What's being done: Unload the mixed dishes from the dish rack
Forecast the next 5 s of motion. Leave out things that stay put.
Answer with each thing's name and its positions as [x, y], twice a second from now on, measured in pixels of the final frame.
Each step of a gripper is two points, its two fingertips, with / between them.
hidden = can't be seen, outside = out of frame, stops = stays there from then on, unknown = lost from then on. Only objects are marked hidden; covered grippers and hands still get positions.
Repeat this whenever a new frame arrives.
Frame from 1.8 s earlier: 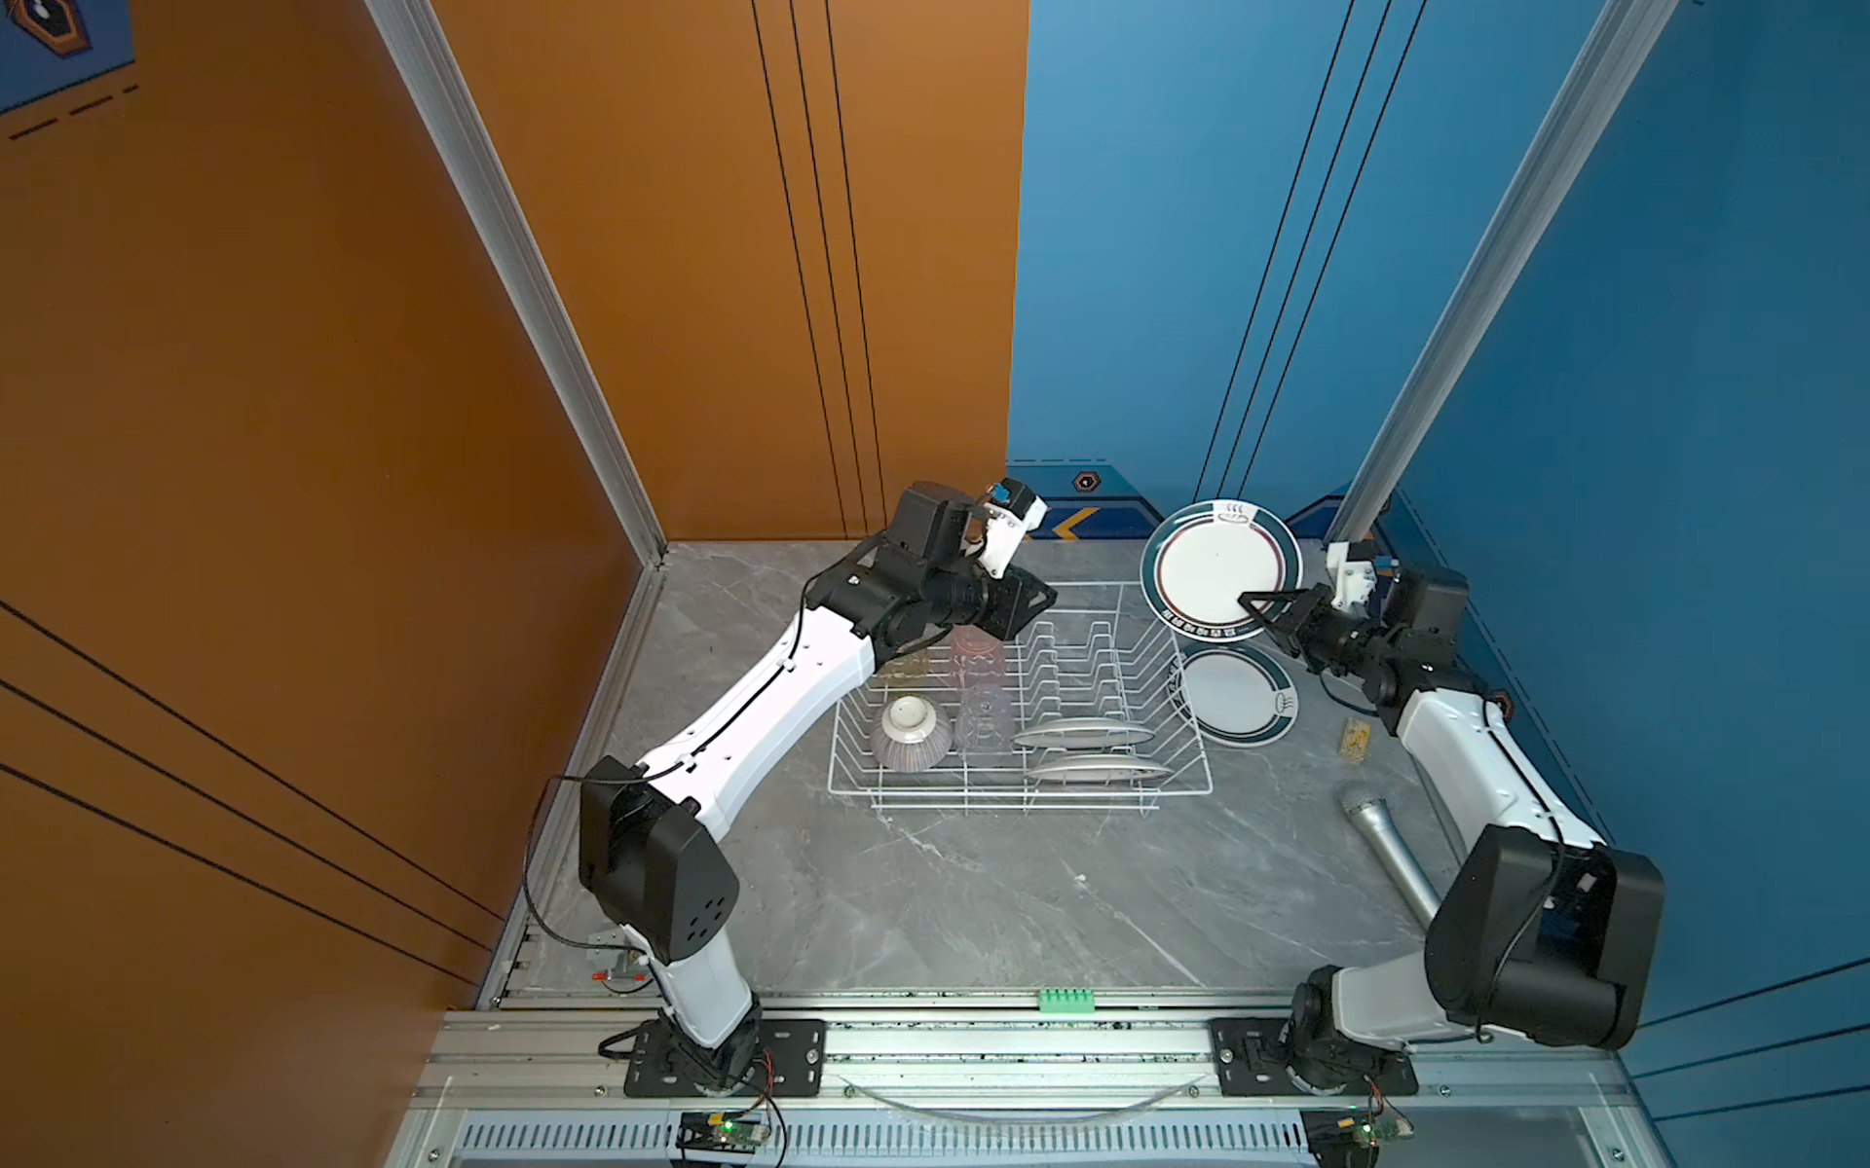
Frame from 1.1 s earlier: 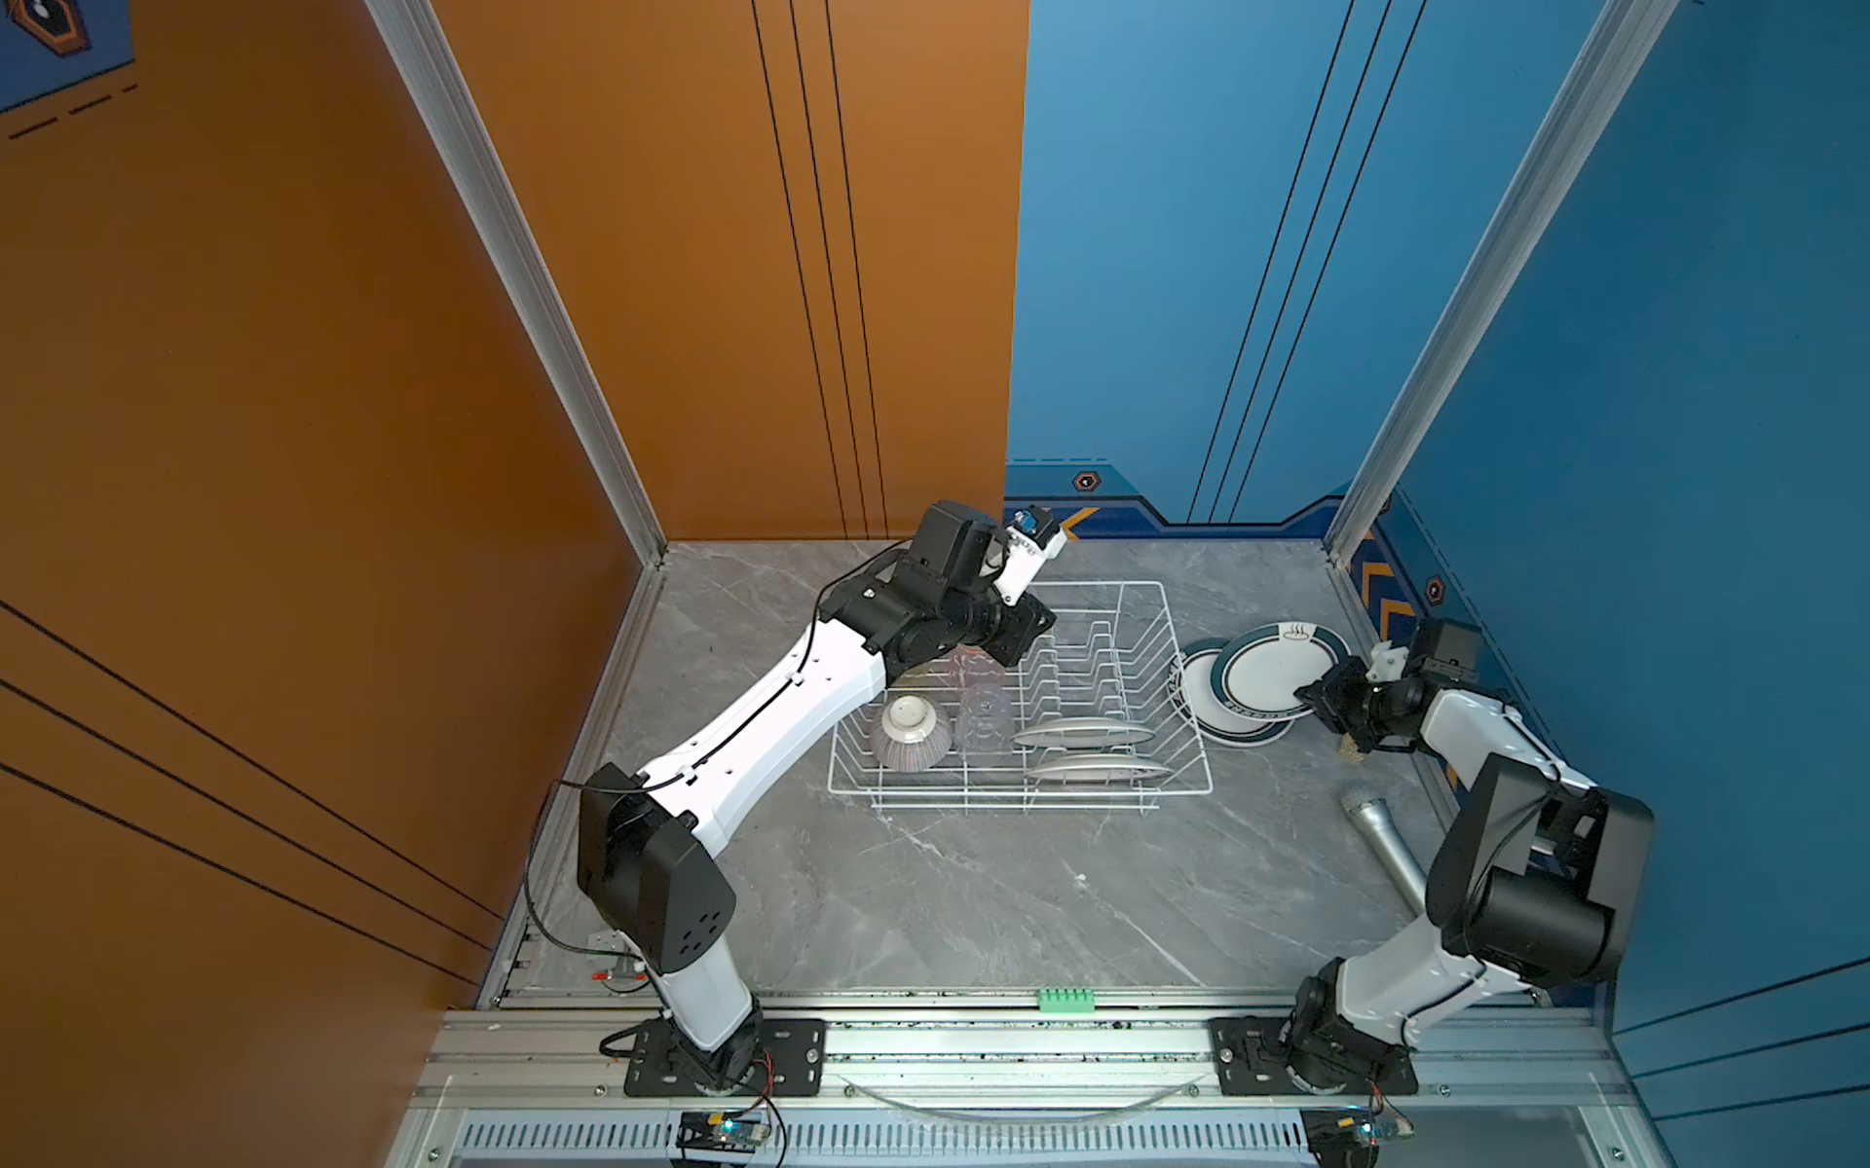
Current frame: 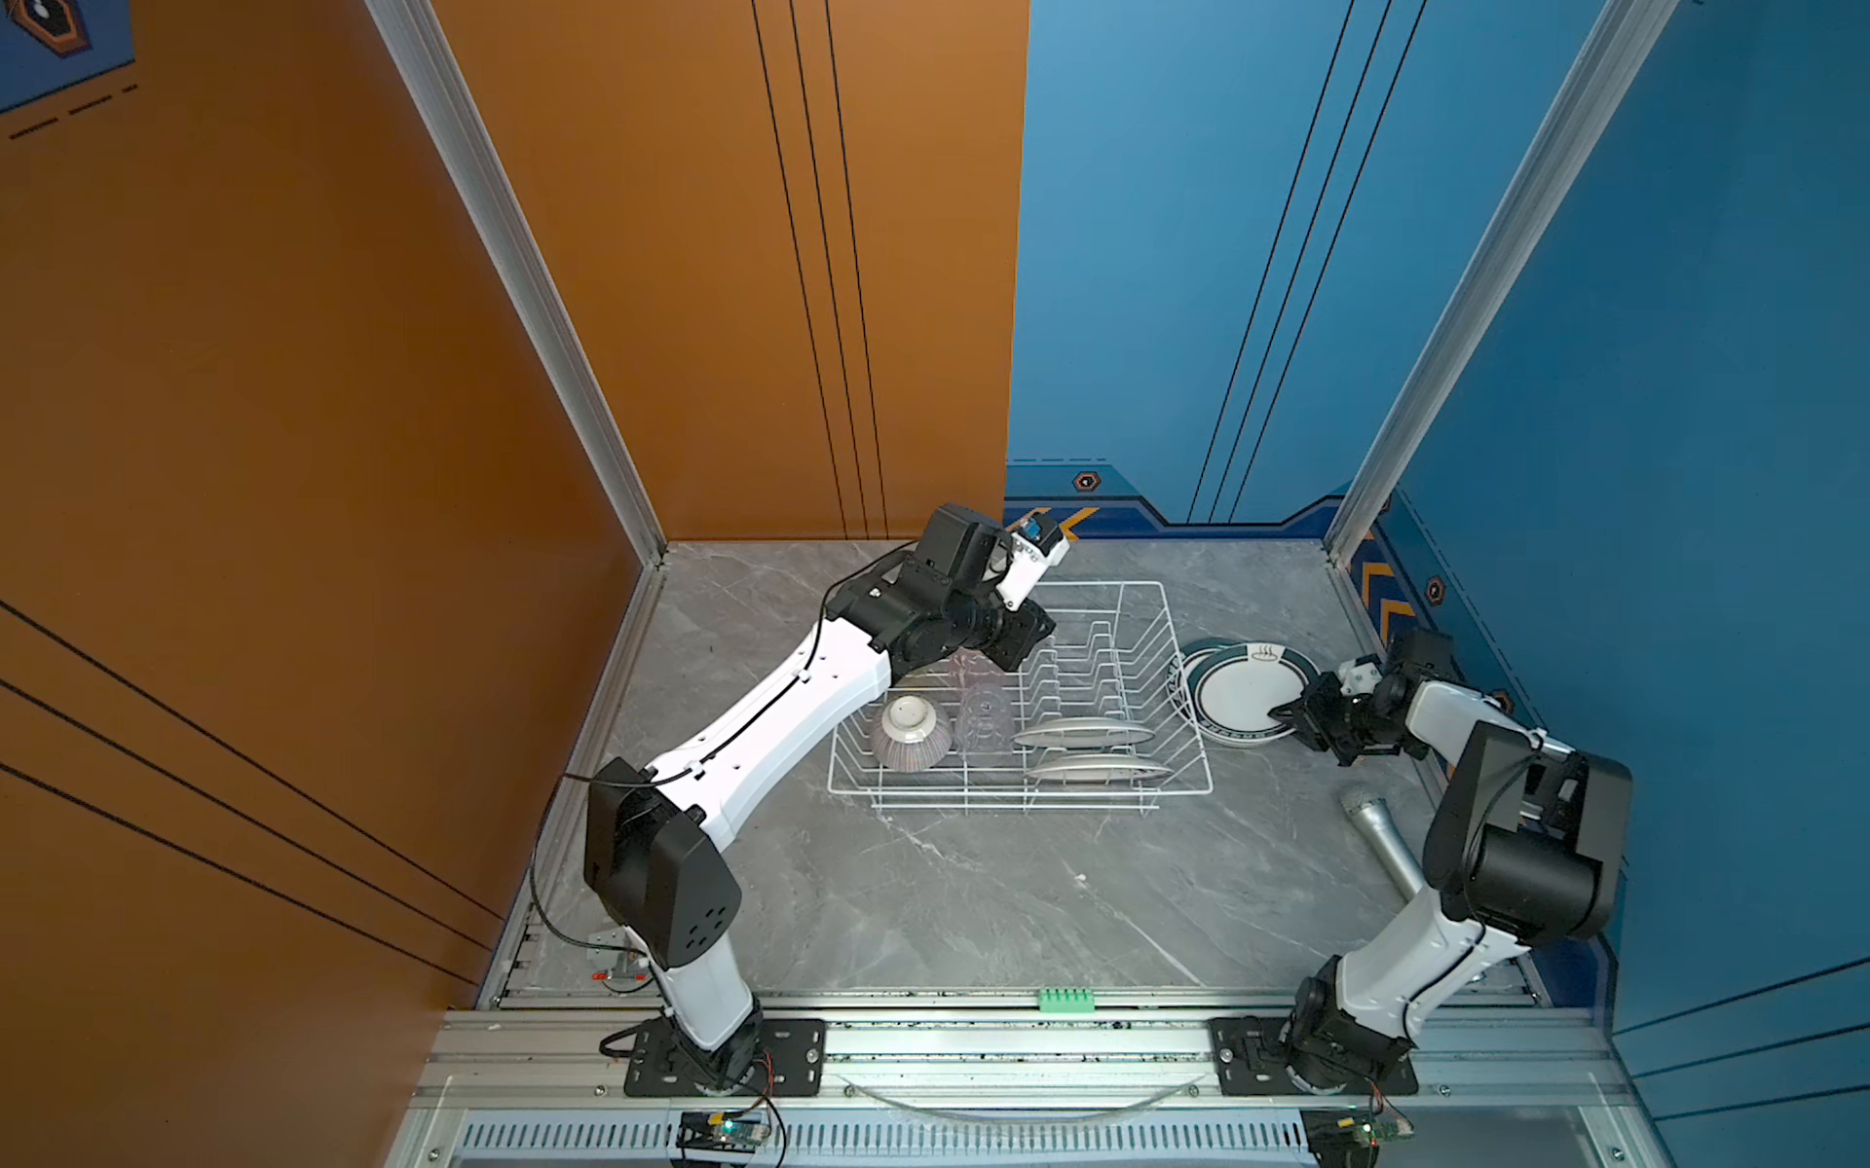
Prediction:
robot's left gripper: [1037, 617]/[1053, 630] [1037, 619]/[1053, 631] [1036, 620]/[1052, 633] [1036, 621]/[1052, 634] [1033, 628]/[1049, 641] [1029, 629]/[1045, 642] [1026, 643]/[1042, 658] [1078, 696]/[1090, 722] [1088, 708]/[1096, 735] [1088, 716]/[1093, 742] [1079, 701]/[1082, 719]
robot's right gripper: [1274, 716]/[1278, 722] [1271, 727]/[1279, 738] [1269, 730]/[1279, 743] [1266, 733]/[1282, 754] [1256, 727]/[1285, 754] [1245, 715]/[1280, 740] [1249, 715]/[1286, 742] [1277, 679]/[1318, 708] stops

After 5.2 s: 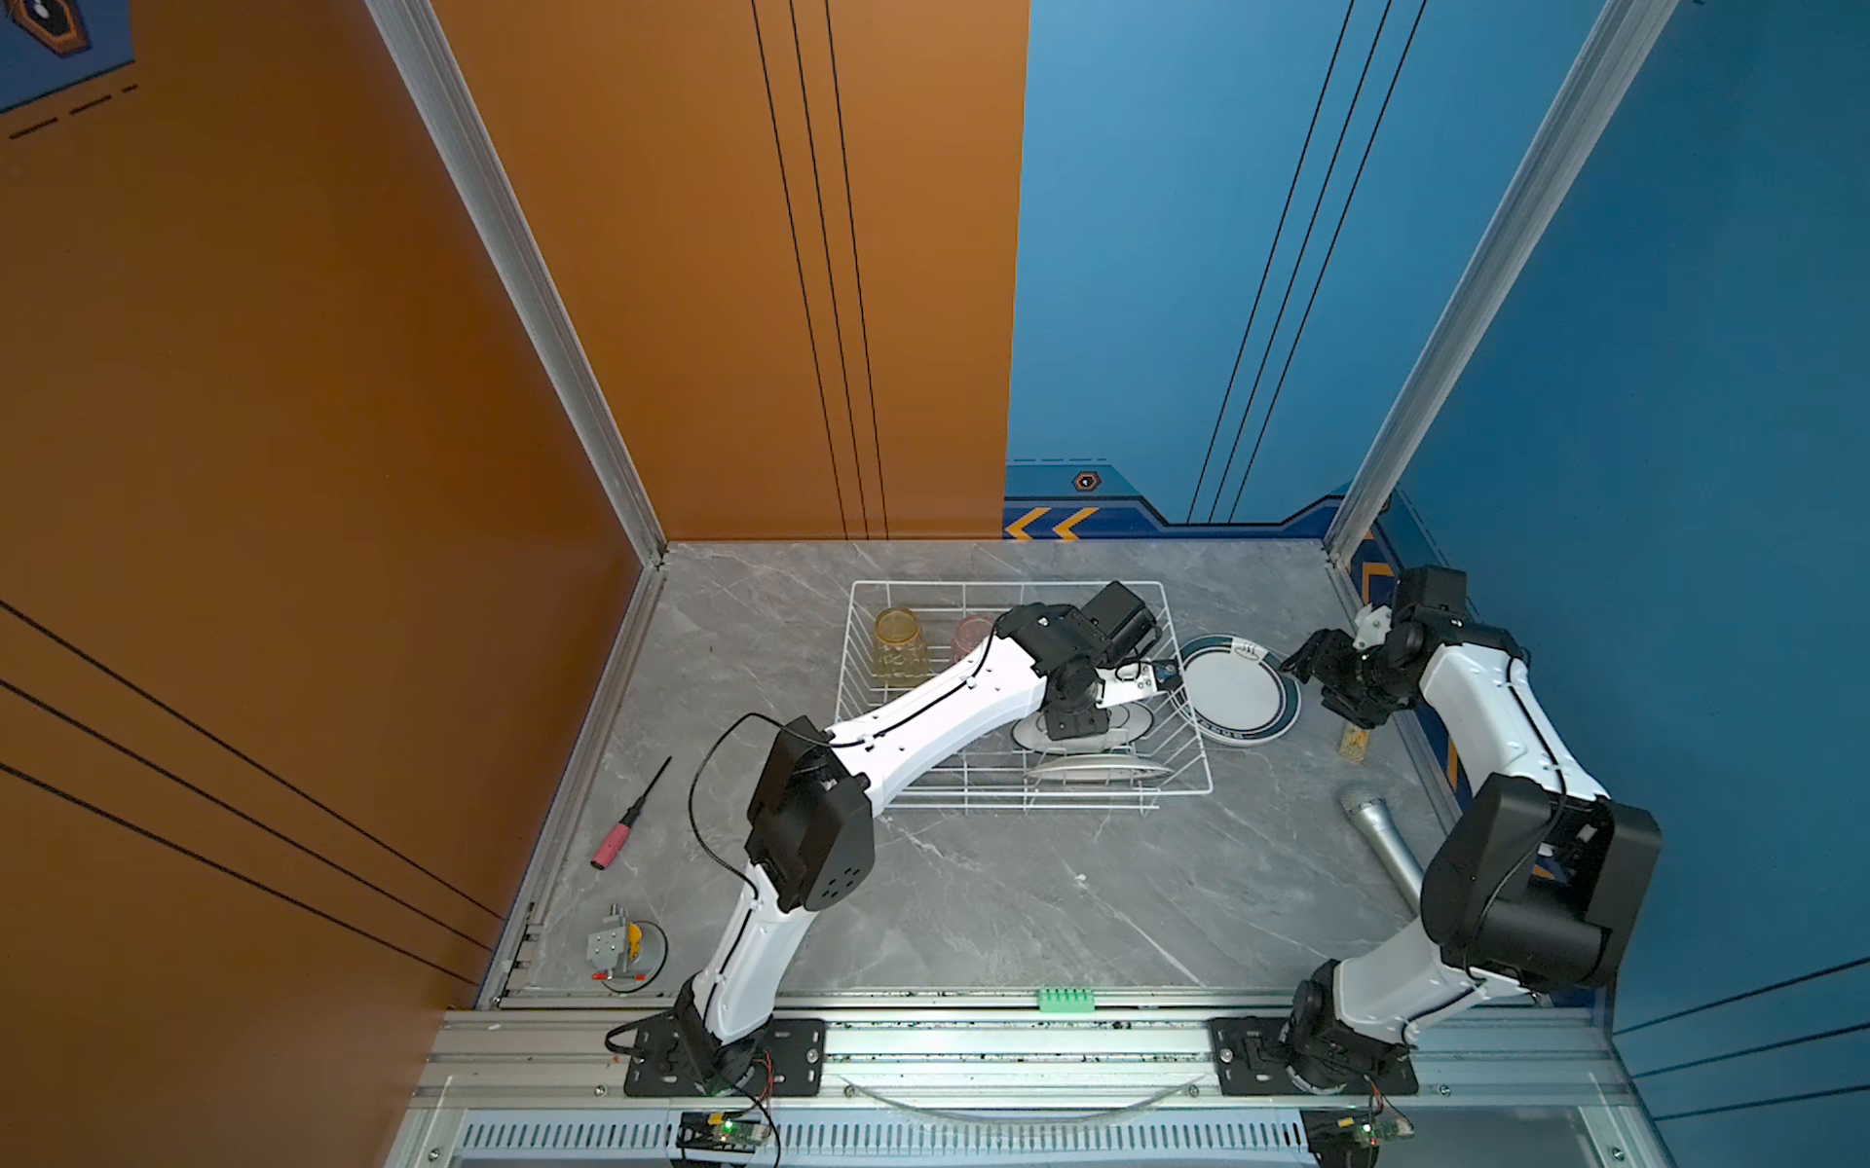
white plate with thin black outline: [1084, 727] [1081, 724] [1088, 709] [1086, 673] [1079, 625] [1087, 577] [1110, 542] [1129, 539] [1149, 541] [1195, 547] [1268, 616]
robot's left gripper: [1077, 700]/[1078, 708] [1075, 693]/[1076, 698] [1078, 683]/[1079, 688] [1067, 642]/[1069, 647] [1045, 609]/[1048, 613] [1036, 567]/[1040, 569] [1059, 543]/[1062, 543] [1075, 546]/[1078, 545] [1084, 548]/[1086, 548] [1066, 573]/[1078, 577] [1080, 655]/[1092, 672]
robot's right gripper: [1285, 670]/[1324, 701] [1284, 673]/[1322, 704] [1282, 674]/[1320, 705] [1281, 672]/[1317, 703] [1259, 634]/[1288, 658] [1194, 599]/[1206, 611] [1164, 580]/[1166, 588] [1161, 573]/[1161, 579] [1163, 569]/[1163, 570] [1215, 571]/[1216, 573] [1309, 649]/[1311, 652]

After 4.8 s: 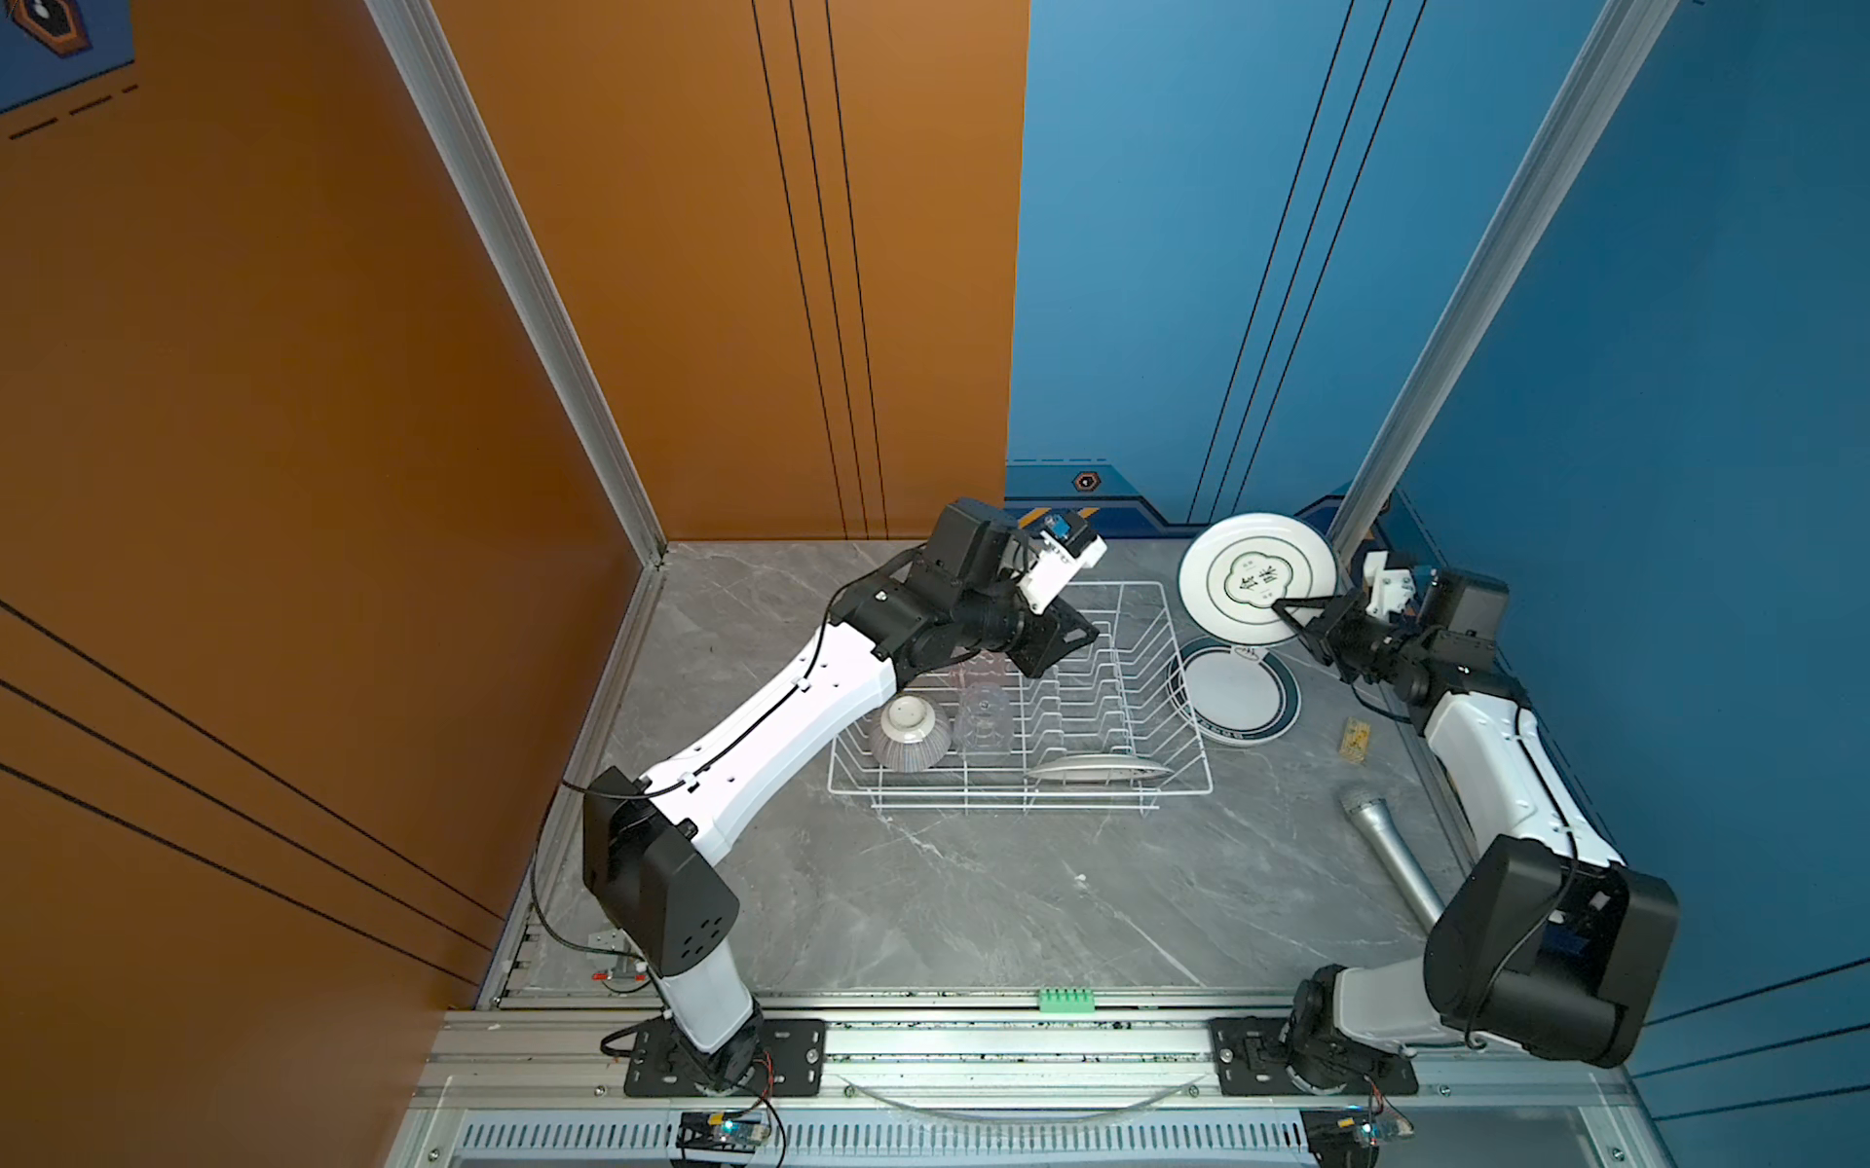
white plate with thin black outline: [1256, 578] [1282, 667] [1270, 684] [1263, 690] [1258, 699] [1252, 701] [1246, 698] [1237, 691] stops
robot's left gripper: [1080, 622]/[1093, 634] [1080, 688]/[1091, 709] [1079, 707]/[1088, 729] [1077, 706]/[1086, 728] [1076, 705]/[1084, 727] [1074, 705]/[1083, 726] [1069, 706]/[1077, 728] [1065, 704]/[1074, 725] [1064, 703]/[1072, 724] [1074, 722]/[1081, 745] [1105, 761]/[1109, 783]
robot's right gripper: [1279, 606]/[1280, 609] [1302, 691]/[1304, 695] [1292, 707]/[1294, 710] [1279, 714]/[1284, 723] [1272, 730]/[1282, 745] [1266, 731]/[1283, 753] [1260, 721]/[1288, 751] [1253, 711]/[1289, 739] [1245, 709]/[1283, 734] [1275, 705]/[1314, 733] [1285, 667]/[1324, 697]

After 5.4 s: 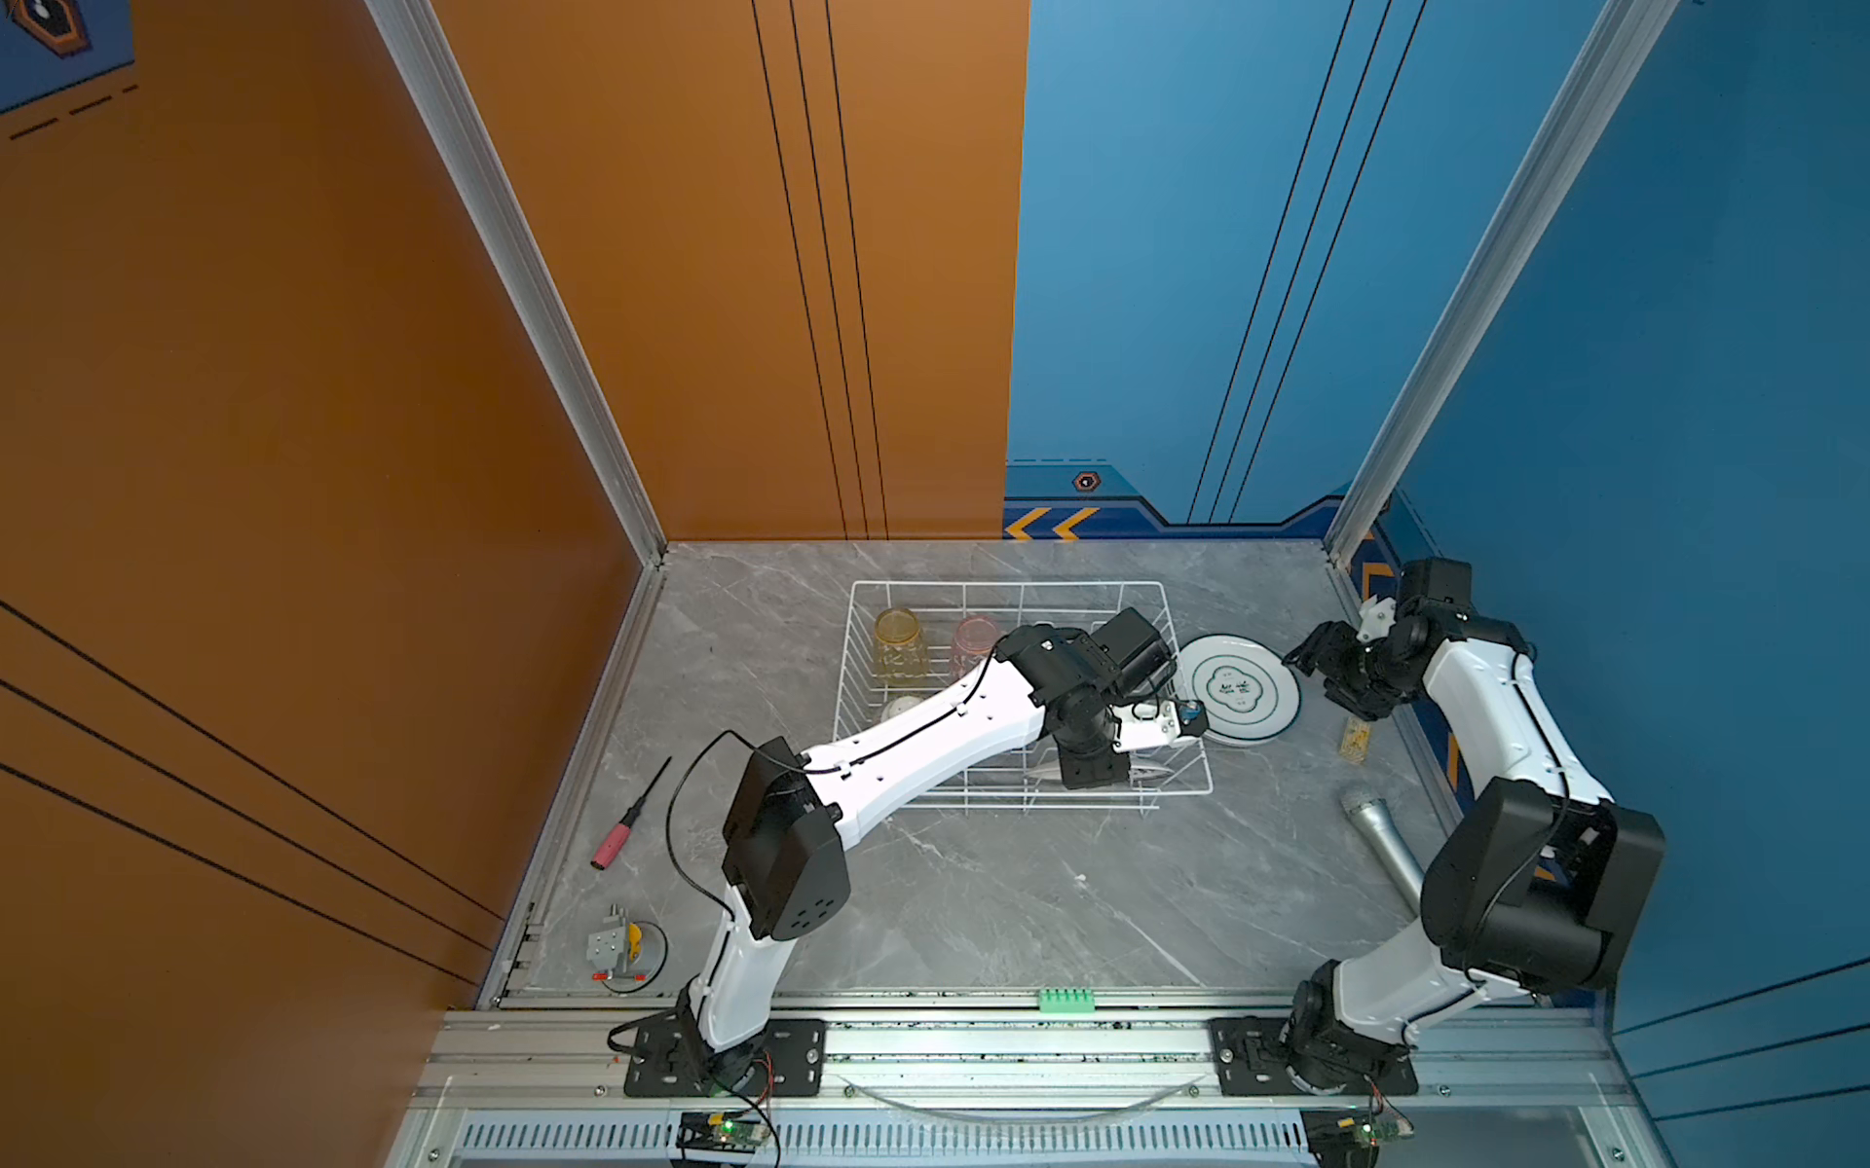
plate with orange sunburst pattern: [1096, 768] [1099, 765] [1096, 759] [1096, 756] [1100, 739] [1103, 699] [1106, 643] [1109, 586] [1144, 568] [1200, 575] [1246, 588]
robot's left gripper: [1106, 753]/[1110, 774] [1105, 741]/[1108, 758] [1100, 724]/[1101, 729] [1099, 722]/[1100, 727] [1095, 712]/[1096, 717] [1094, 671]/[1096, 677] [1037, 595]/[1041, 598] [1048, 565]/[1051, 566] [1068, 554]/[1071, 553] [1061, 573]/[1074, 574] [1002, 604]/[1021, 615]
robot's right gripper: [1289, 662]/[1327, 692] [1291, 664]/[1329, 694] [1291, 664]/[1328, 695] [1288, 667]/[1325, 698] [1287, 669]/[1324, 700] [1285, 663]/[1320, 692] [1230, 624]/[1254, 640] [1159, 604]/[1167, 611] [1148, 582]/[1150, 586] [1166, 575]/[1167, 576] [1295, 626]/[1296, 628]

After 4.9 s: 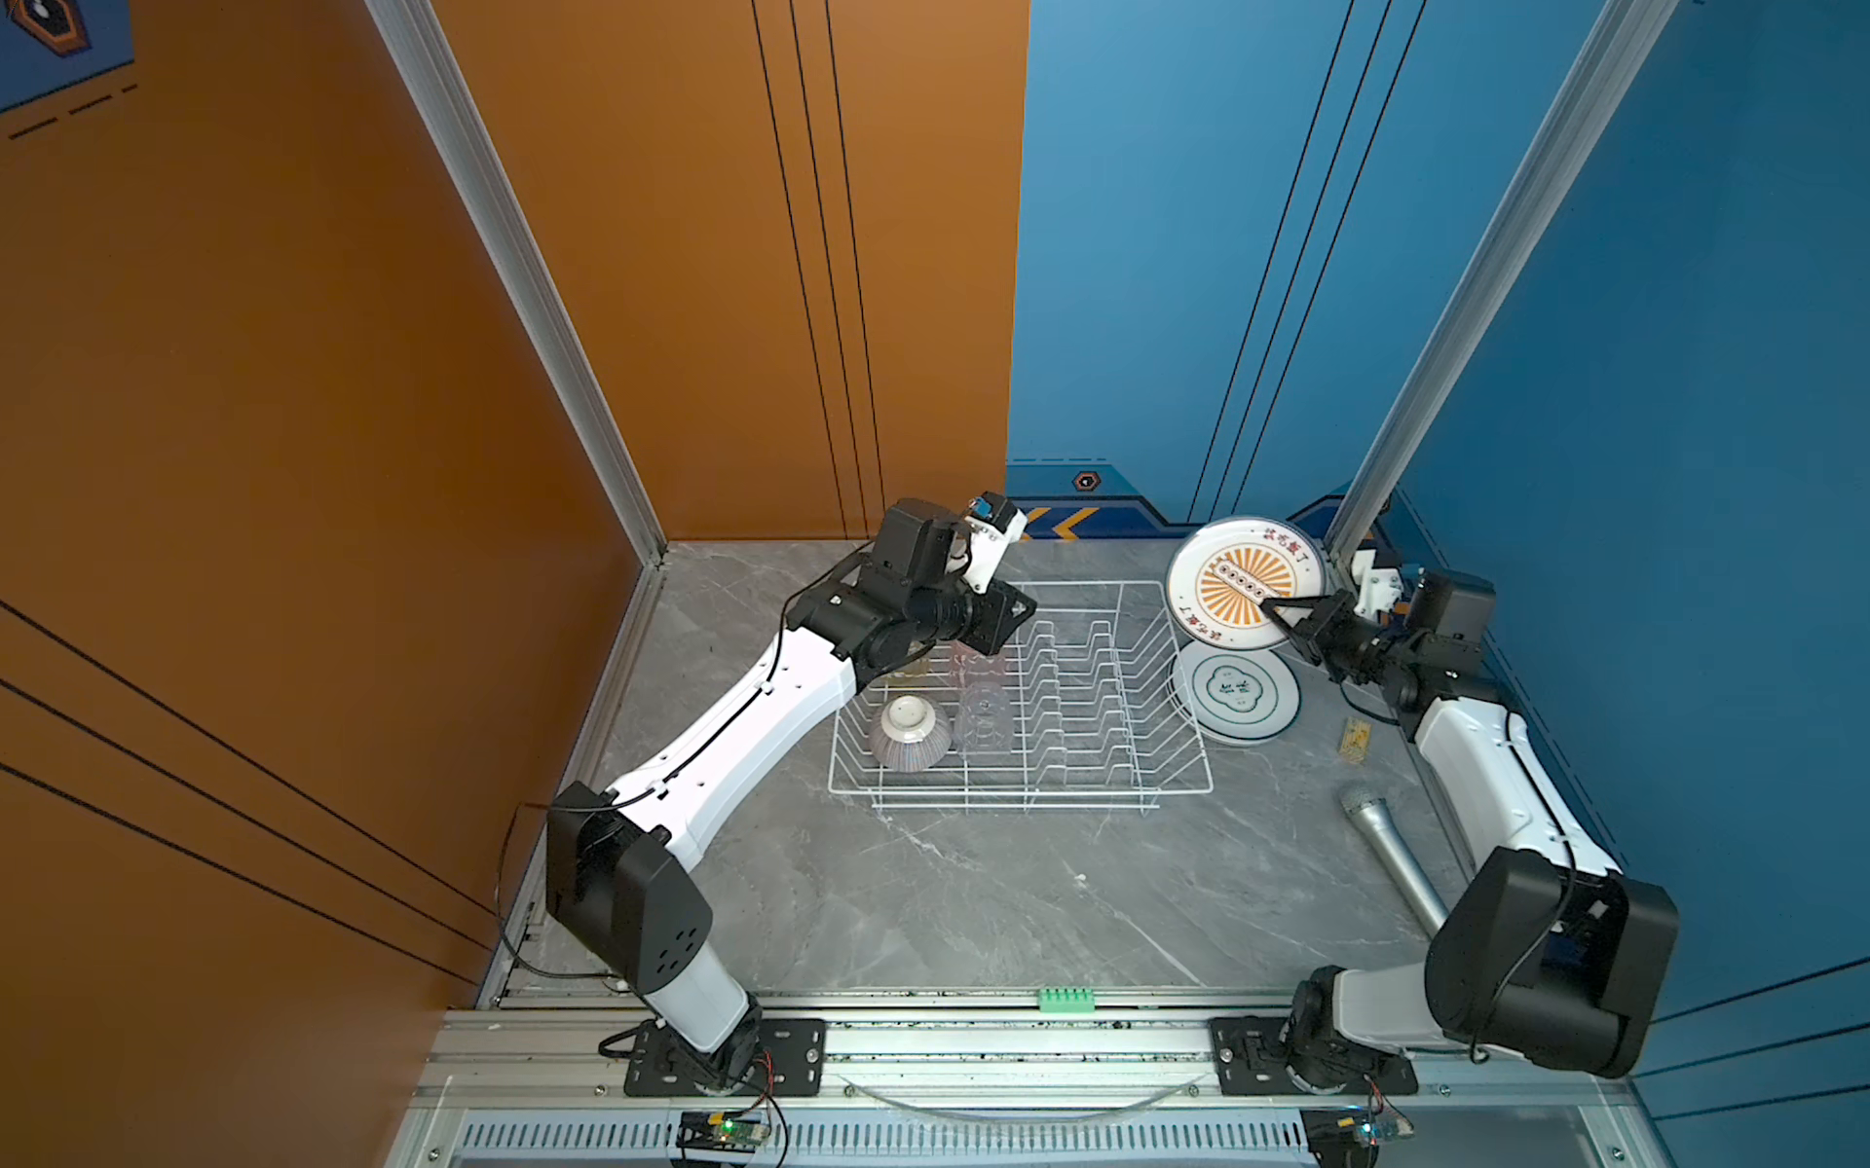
plate with orange sunburst pattern: [1245, 581] [1251, 618] [1256, 655] [1262, 692] [1259, 701] [1253, 701] [1245, 697] stops
robot's left gripper: [1016, 600]/[1034, 609] [979, 613]/[1000, 623] [979, 613]/[1000, 624] [979, 614]/[999, 625] [977, 613]/[997, 624] [975, 613]/[995, 624] [971, 613]/[991, 623] [965, 619]/[985, 629] [962, 622]/[983, 633] [961, 640]/[983, 654] [974, 678]/[1012, 706]
robot's right gripper: [1268, 606]/[1269, 608] [1298, 689]/[1299, 691] [1287, 707]/[1289, 709] [1282, 709]/[1287, 718] [1280, 728]/[1287, 740] [1279, 728]/[1295, 749] [1267, 716]/[1298, 745] [1252, 708]/[1289, 735] [1251, 708]/[1293, 736] [1283, 667]/[1326, 698] [1244, 643]/[1288, 671]

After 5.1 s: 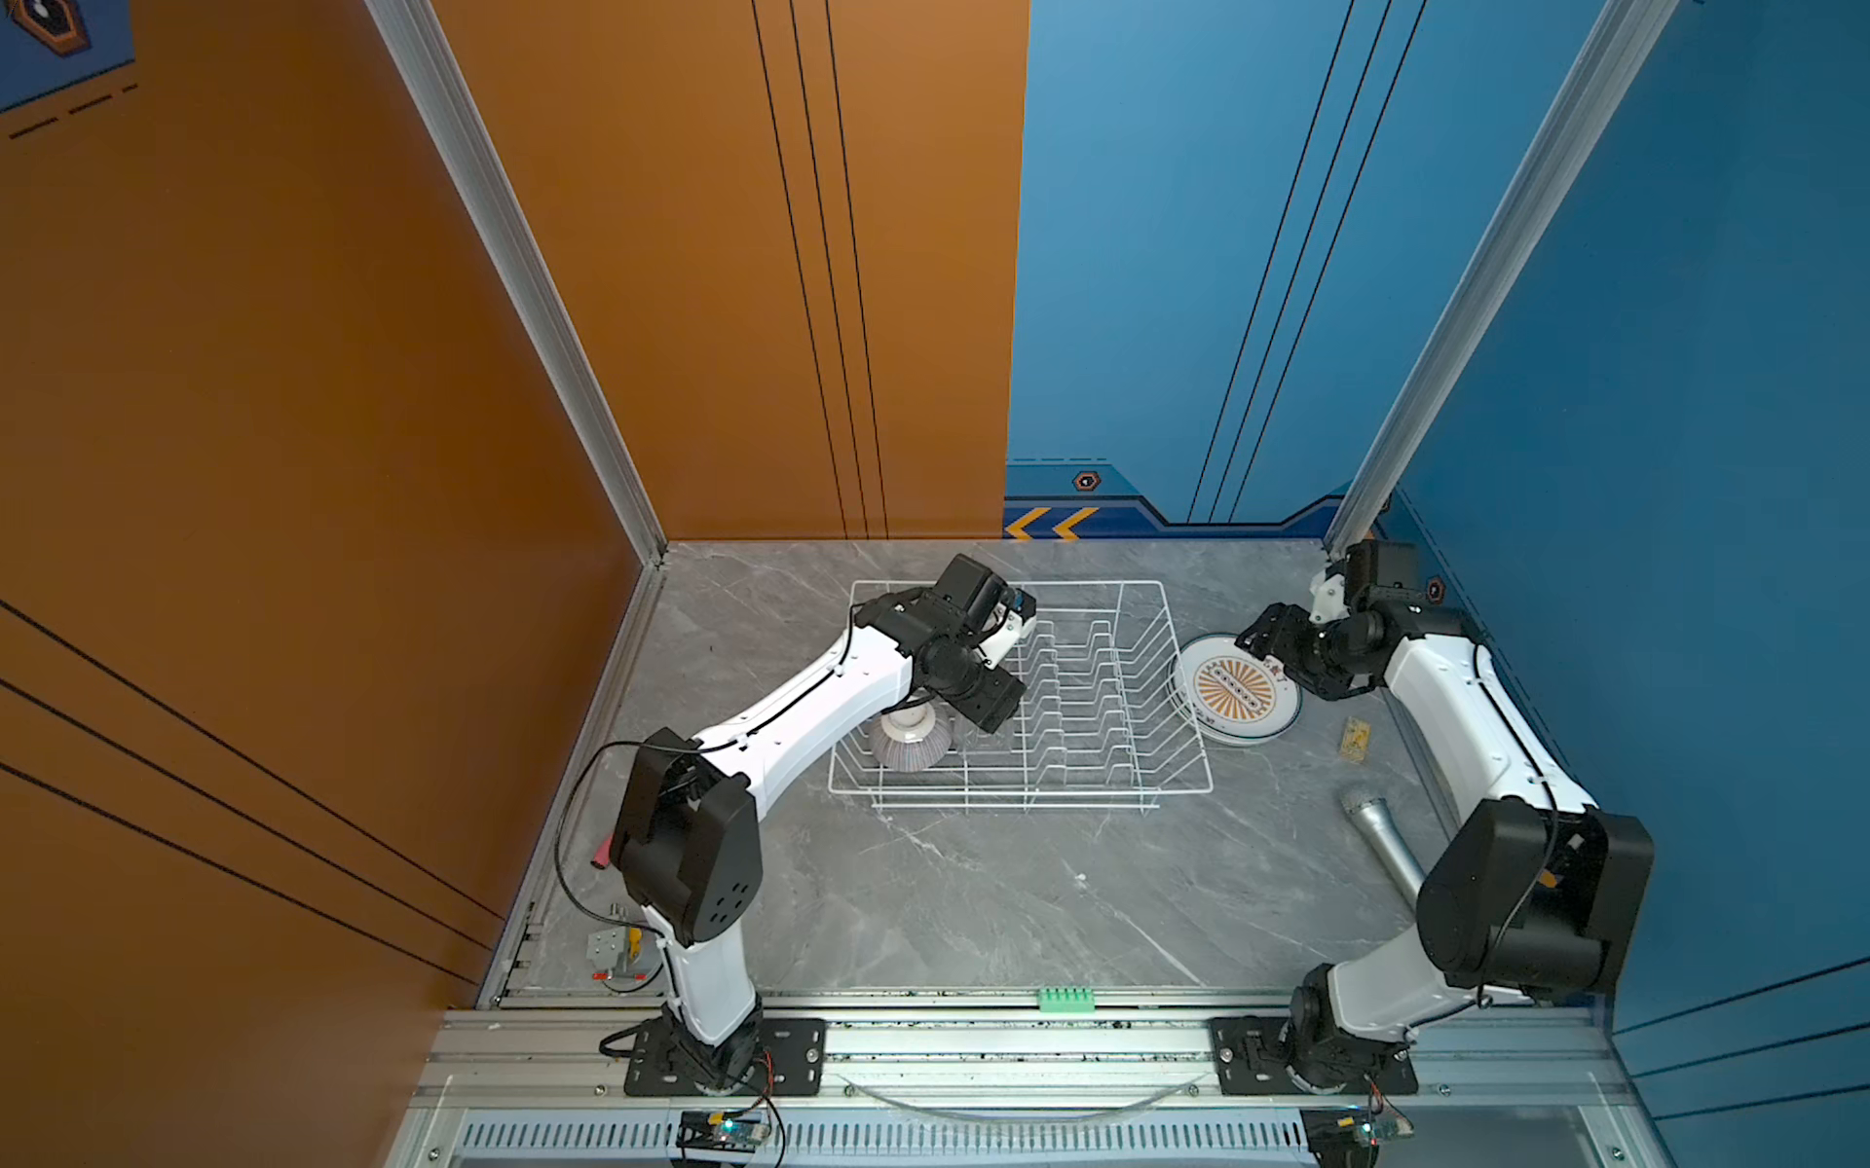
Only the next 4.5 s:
clear drinking glass: [985, 727] [985, 727] [985, 727] [985, 727] [987, 722] [1000, 701] [1029, 652] [1044, 628] [1060, 603] [1072, 584]
robot's left gripper: [970, 680]/[1013, 712] [963, 693]/[1016, 730] [961, 695]/[1013, 731] [964, 702]/[1002, 729] [963, 700]/[1001, 724] [968, 676]/[1009, 697] [994, 634]/[1033, 645] [1020, 612]/[1050, 613] [1027, 580]/[1053, 580] [1053, 585]/[1075, 583]
robot's right gripper: [1242, 643]/[1286, 670] [1241, 643]/[1285, 670] [1246, 642]/[1289, 670] [1245, 641]/[1287, 670] [1226, 639]/[1261, 664] [1177, 622]/[1196, 641] [1125, 641]/[1129, 652] [1115, 600]/[1107, 610] [1112, 599]/[1103, 609] [1104, 585]/[1095, 592]

